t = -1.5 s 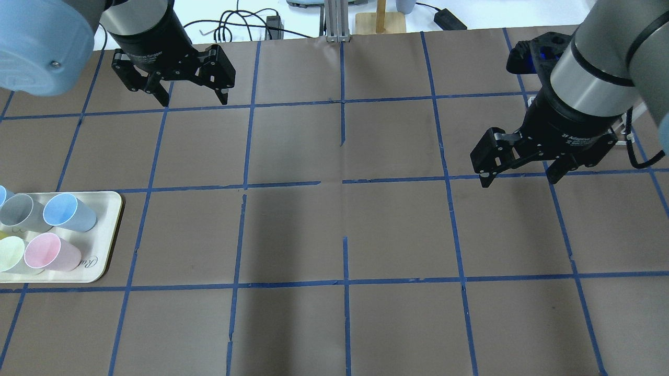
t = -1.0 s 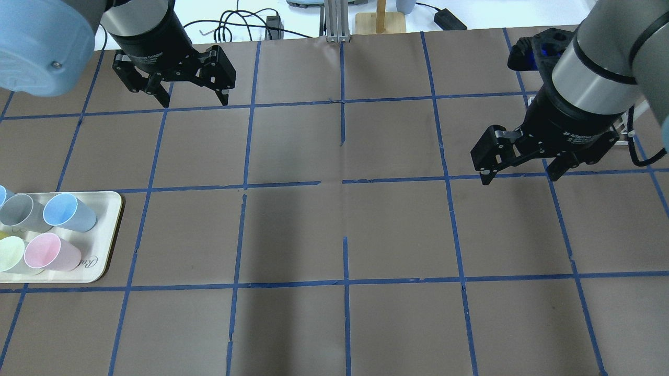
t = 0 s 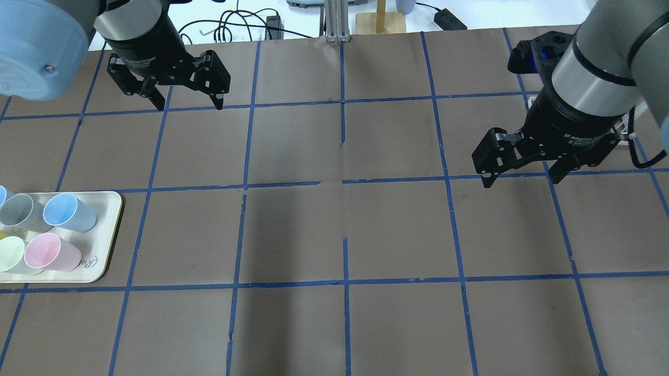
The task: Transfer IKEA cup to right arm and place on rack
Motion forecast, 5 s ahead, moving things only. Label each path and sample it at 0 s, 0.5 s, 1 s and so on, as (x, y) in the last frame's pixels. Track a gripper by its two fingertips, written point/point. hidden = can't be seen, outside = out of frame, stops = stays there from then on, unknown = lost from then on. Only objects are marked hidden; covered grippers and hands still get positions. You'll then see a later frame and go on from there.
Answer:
robot's left gripper: (164, 106)/(218, 105) (144, 109)/(197, 107) (89, 129)/(137, 127) (51, 141)/(86, 147) (40, 159)/(65, 172) (43, 178)/(67, 193) (50, 191)/(74, 205) (39, 191)/(64, 206) (32, 186)/(57, 200) (33, 199)/(57, 212) (39, 205)/(61, 217)
robot's right gripper: (491, 181)/(552, 177) (491, 183)/(553, 180) (488, 188)/(549, 185) (486, 186)/(546, 184) (485, 185)/(546, 183) (485, 181)/(546, 179) (485, 182)/(545, 180) (479, 177)/(538, 176) (463, 161)/(519, 168) (437, 102)/(477, 140) (416, 83)/(442, 135)

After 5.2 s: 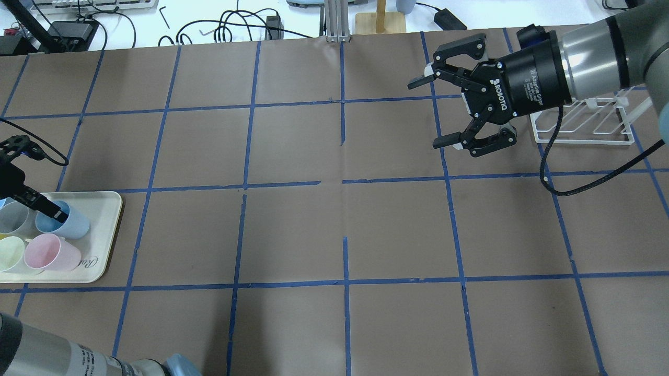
light blue plastic cup: (63, 219) (61, 210) (60, 198) (98, 162) (183, 123) (243, 101) (306, 89) (329, 86) (348, 88) (348, 89) (350, 84)
robot's left gripper: (43, 207)/(63, 218) (53, 213)/(58, 216) (50, 191)/(51, 191) (92, 152)/(93, 152) (178, 130)/(178, 129) (243, 113)/(243, 112) (307, 104)/(307, 103) (334, 103)/(334, 102) (345, 105)/(345, 104) (346, 107)/(346, 104) (338, 110)/(336, 87)
robot's right gripper: (413, 84)/(436, 138) (414, 71)/(436, 124) (409, 57)/(428, 114) (409, 55)/(428, 112) (406, 38)/(419, 102) (397, 31)/(407, 99) (389, 32)/(396, 102) (369, 44)/(378, 115) (360, 50)/(370, 119) (356, 60)/(363, 110) (358, 58)/(364, 108)

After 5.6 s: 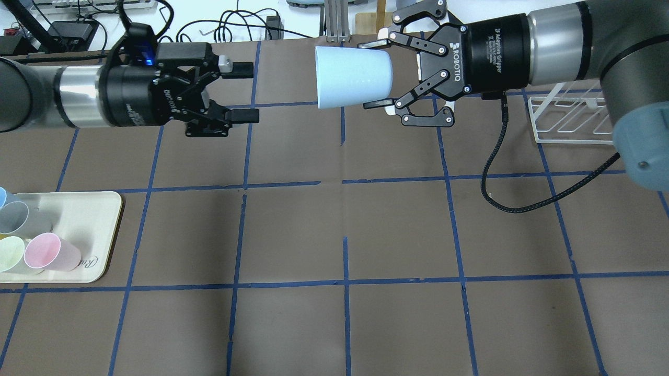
light blue plastic cup: (353, 76) (387, 98) (433, 132) (492, 147) (555, 136) (586, 122) (595, 112) (600, 106) (602, 101) (599, 100) (595, 99)
robot's left gripper: (261, 114)/(256, 72) (181, 158)/(196, 126) (185, 158)/(228, 144) (185, 143)/(238, 139) (173, 131)/(225, 123) (156, 126)/(208, 114) (163, 120)/(218, 116) (172, 122)/(226, 121) (173, 123)/(227, 123) stops
robot's right gripper: (362, 50)/(367, 101) (395, 67)/(406, 112) (434, 106)/(456, 138) (483, 127)/(516, 146) (554, 110)/(587, 128) (589, 89)/(625, 101) (592, 85)/(627, 95) (595, 82)/(630, 90) (598, 75)/(633, 83) (598, 69)/(633, 77) (591, 75)/(624, 83)

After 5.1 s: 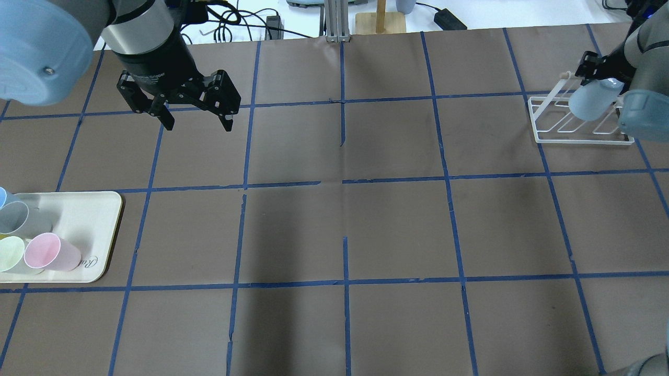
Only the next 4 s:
light blue plastic cup: (594, 99) (591, 101) (588, 103) (584, 108) (580, 114) (582, 114) (580, 113) (580, 113) hidden
robot's left gripper: (174, 126)/(228, 127) (174, 126)/(228, 127) (174, 124)/(228, 125) (174, 124)/(227, 125) (173, 123)/(227, 125) (171, 123)/(225, 124) (169, 123)/(223, 124) (169, 119)/(223, 120) (167, 109)/(221, 109)
robot's right gripper: (590, 76)/(623, 84) (588, 78)/(620, 86) (585, 79)/(616, 87) (581, 79)/(620, 89) (583, 75)/(629, 86) (594, 90)/(647, 103) (594, 134)/(656, 149) (540, 163)/(602, 173) (501, 138)/(559, 140)

